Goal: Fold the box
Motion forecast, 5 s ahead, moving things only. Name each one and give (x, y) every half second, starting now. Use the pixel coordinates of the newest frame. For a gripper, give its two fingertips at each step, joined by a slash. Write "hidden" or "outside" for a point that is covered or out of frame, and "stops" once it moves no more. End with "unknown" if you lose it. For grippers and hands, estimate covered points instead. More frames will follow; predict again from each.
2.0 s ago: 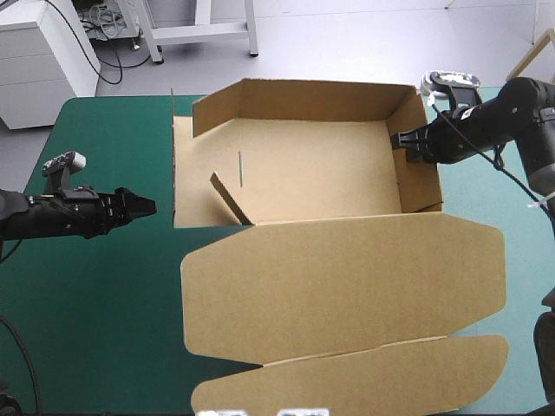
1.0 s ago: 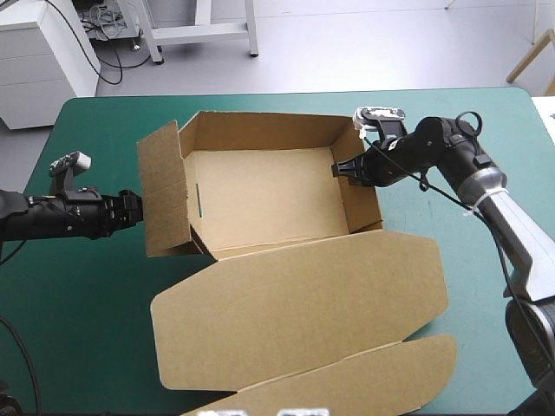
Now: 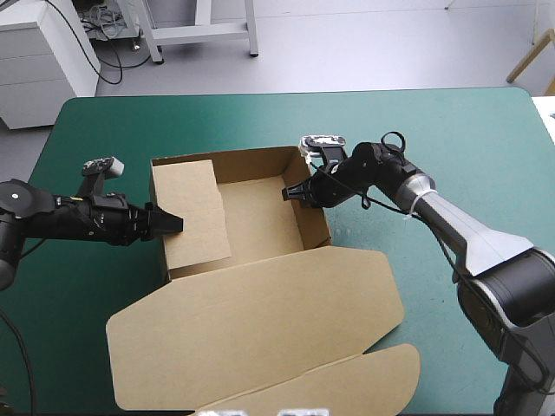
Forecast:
brown cardboard box: (254, 290) (259, 290) (264, 290) (269, 290) (267, 288) (265, 285) (268, 287) (271, 288) stops
left gripper: (182, 221)/(182, 229) (181, 227)/(180, 233) (180, 234)/(177, 238) (179, 240)/(174, 243) (185, 225)/(179, 227) (190, 211)/(183, 211) (201, 208)/(194, 209) (212, 206)/(205, 206) (223, 194)/(213, 192) (195, 167)/(179, 165) (151, 218)/(136, 215)
right gripper: (301, 204)/(309, 203) (303, 203)/(311, 202) (306, 203)/(313, 201) (308, 202)/(316, 200) (321, 205)/(329, 204) (334, 207)/(342, 207) (338, 211)/(346, 211) (343, 215)/(351, 214) (341, 197)/(352, 195) (340, 183)/(353, 181) (339, 196)/(355, 193)

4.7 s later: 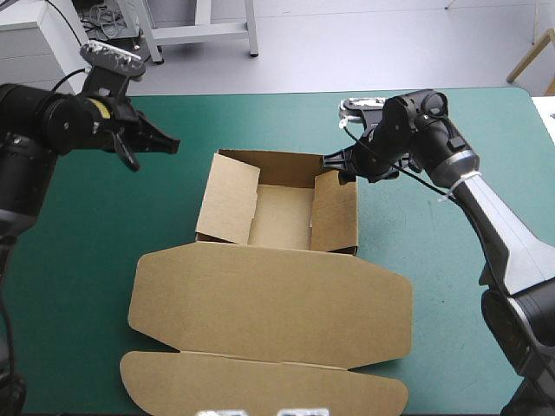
brown cardboard box: (272, 289) (272, 289) (273, 288) (285, 292) (325, 258) (399, 237) (473, 228) (490, 231) stops
left gripper: (168, 152)/(151, 151) (136, 274)/(124, 268) (121, 364)/(109, 357) (115, 403)/(103, 394) stops
right gripper: (341, 184)/(354, 181) (338, 207)/(356, 203) (342, 213)/(354, 211) (346, 213)/(354, 212) (386, 180)/(393, 178) (472, 170)/(476, 170) (553, 174)/(553, 175) outside outside outside (470, 311)/(487, 308)

